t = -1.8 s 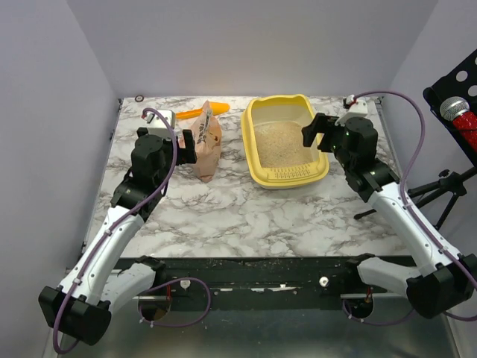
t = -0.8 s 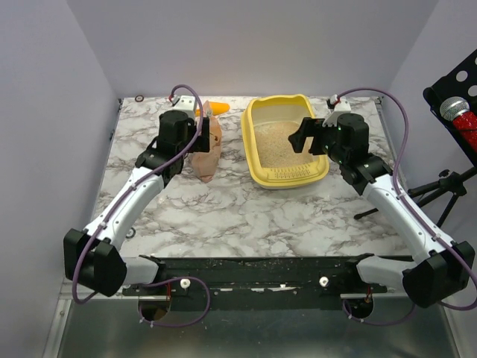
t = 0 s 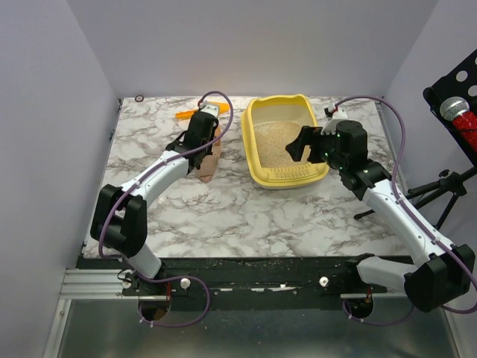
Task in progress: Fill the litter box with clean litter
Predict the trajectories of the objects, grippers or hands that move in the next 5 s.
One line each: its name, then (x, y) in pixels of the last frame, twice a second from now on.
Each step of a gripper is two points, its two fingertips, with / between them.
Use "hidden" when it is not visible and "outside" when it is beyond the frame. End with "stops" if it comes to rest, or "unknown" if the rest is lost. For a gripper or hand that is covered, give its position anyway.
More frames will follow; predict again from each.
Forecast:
peach cat litter bag: (206, 145) (205, 160) (212, 189) (245, 217) (253, 202) stops
pale bag sealing clip: hidden hidden (227, 172) (251, 200) (260, 186) (258, 186) (261, 188) (264, 187) (273, 180) (300, 179) (315, 190)
robot's left gripper: (201, 142)/(204, 143) (203, 149)/(203, 149) (203, 177)/(203, 177) (233, 198)/(233, 198) (242, 184)/(242, 184) (230, 164)/(236, 177) (197, 159)/(214, 167) (188, 165)/(209, 170) stops
robot's right gripper: (287, 147)/(309, 145) (287, 149)/(308, 148) (290, 144)/(312, 140) (292, 146)/(310, 134) (278, 170)/(289, 151) (269, 187)/(277, 163) (267, 193)/(273, 169) (266, 197)/(270, 179) (275, 185)/(275, 185) (308, 167)/(308, 167) (323, 198)/(323, 198)

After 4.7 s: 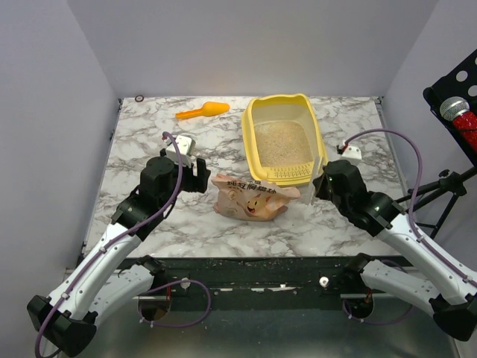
peach cat litter bag: (253, 198) (253, 198) (253, 198) (253, 198) (253, 198) (253, 198) (253, 198) (253, 196) (253, 190) stops
pale bag sealing clip: (314, 181) (315, 195) (317, 209) stops
robot's left gripper: (189, 164)/(210, 170) (191, 165)/(212, 171) (189, 164)/(211, 170) (187, 162)/(211, 159) (208, 173)/(222, 161) (219, 172)/(229, 159) (219, 181)/(229, 169) (226, 172)/(231, 164) (230, 158)/(230, 158) (229, 159)/(229, 159) (230, 168)/(230, 168)
robot's right gripper: (318, 181)/(318, 181) (328, 210)/(328, 210) (319, 202)/(332, 212) (318, 179)/(334, 187) (313, 175)/(329, 181) (310, 178)/(326, 183) (309, 178)/(324, 184) (308, 183)/(323, 187) (299, 172)/(313, 173) (270, 162)/(281, 145) (260, 166)/(260, 144)

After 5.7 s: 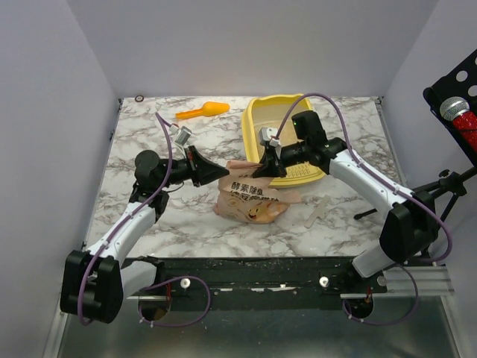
peach cat litter bag: (253, 192) (253, 196) (254, 199) (254, 199) (246, 195) (231, 196) (224, 197) stops
robot's left gripper: (229, 169)/(229, 169) (218, 146)/(228, 159) (232, 161)/(241, 180) (245, 173)/(249, 188) (234, 171)/(234, 171) (214, 164)/(214, 164) (209, 168)/(209, 168) (205, 166)/(205, 166) (203, 164)/(203, 164) stops
robot's right gripper: (252, 175)/(252, 175) (255, 177)/(255, 177) (257, 186)/(257, 186) (257, 188)/(257, 188) (244, 178)/(244, 178) (222, 174)/(222, 174) (242, 170)/(255, 151) (256, 171)/(256, 171) (238, 177)/(238, 177) (233, 192)/(233, 192) (233, 202)/(234, 199)

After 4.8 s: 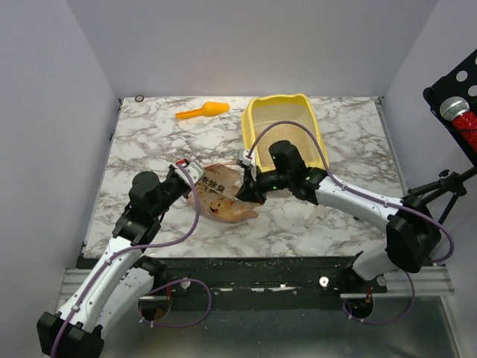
robot's left gripper: (200, 165)/(200, 165) (199, 167)/(199, 167) (198, 170)/(198, 170) (194, 174)/(194, 174) (192, 173)/(197, 176) (159, 124)/(177, 133) (173, 98)/(188, 102) (178, 88)/(191, 90) (178, 92)/(190, 95) (174, 108)/(187, 110) (173, 110)/(186, 111)
robot's right gripper: (234, 200)/(234, 200) (231, 204)/(233, 196) (229, 192)/(237, 177) (234, 175)/(246, 158) (233, 140)/(251, 125) (231, 133)/(250, 118) (242, 134)/(264, 121) (243, 152)/(261, 139) (236, 161)/(253, 148) (233, 166)/(249, 153) (231, 168)/(246, 155)

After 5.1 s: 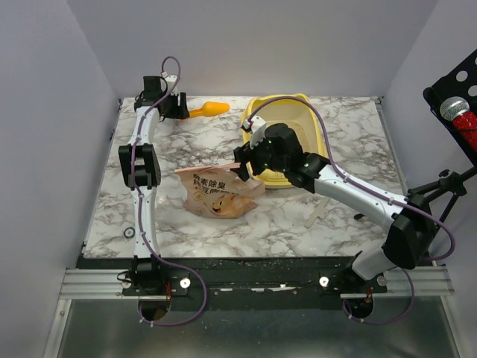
orange plastic scoop: (204, 110) (203, 110) (200, 110) (195, 95) (188, 68) (212, 97) (220, 113) (222, 120) (222, 120) (221, 122) (222, 118)
robot's left gripper: (174, 113)/(187, 115) (183, 118)/(195, 120) (186, 121)/(191, 122) (188, 121)/(192, 122) (176, 88)/(181, 89) (200, 119)/(204, 120) (209, 143)/(212, 145) (210, 145)/(212, 148) (211, 148)/(212, 151) stops
robot's right gripper: (230, 169)/(246, 156) (229, 172)/(243, 159) (229, 175)/(243, 162) (232, 180)/(246, 167) (238, 165)/(253, 150) (253, 156)/(270, 142) (249, 160)/(261, 144) (229, 157)/(238, 142) (213, 157)/(218, 144) (211, 151)/(214, 135) (203, 142)/(204, 138)

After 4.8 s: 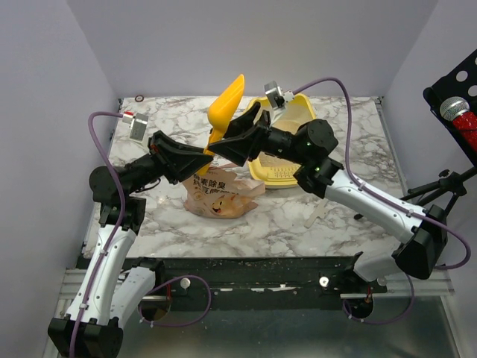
orange plastic scoop: (221, 122) (222, 111) (250, 95) (254, 120) (256, 141) (249, 146) (241, 146) (226, 144) (219, 142) (222, 150) (229, 163)
robot's left gripper: (210, 150)/(211, 154) (211, 150)/(213, 154) (201, 143)/(209, 151) (197, 133)/(207, 140) (205, 135)/(214, 141) (208, 130)/(217, 136) (216, 132)/(217, 134) (209, 133)/(209, 133) (189, 128)/(189, 128) (195, 145)/(195, 145) (200, 159)/(200, 159)
robot's right gripper: (208, 146)/(210, 131) (206, 140)/(207, 137) (249, 115)/(254, 111) (271, 148)/(275, 143) (274, 152)/(277, 147) (263, 154)/(266, 149) (253, 153)/(256, 147) (249, 147)/(253, 139) (254, 118)/(278, 98) (255, 120)/(273, 106) (270, 153)/(278, 134)

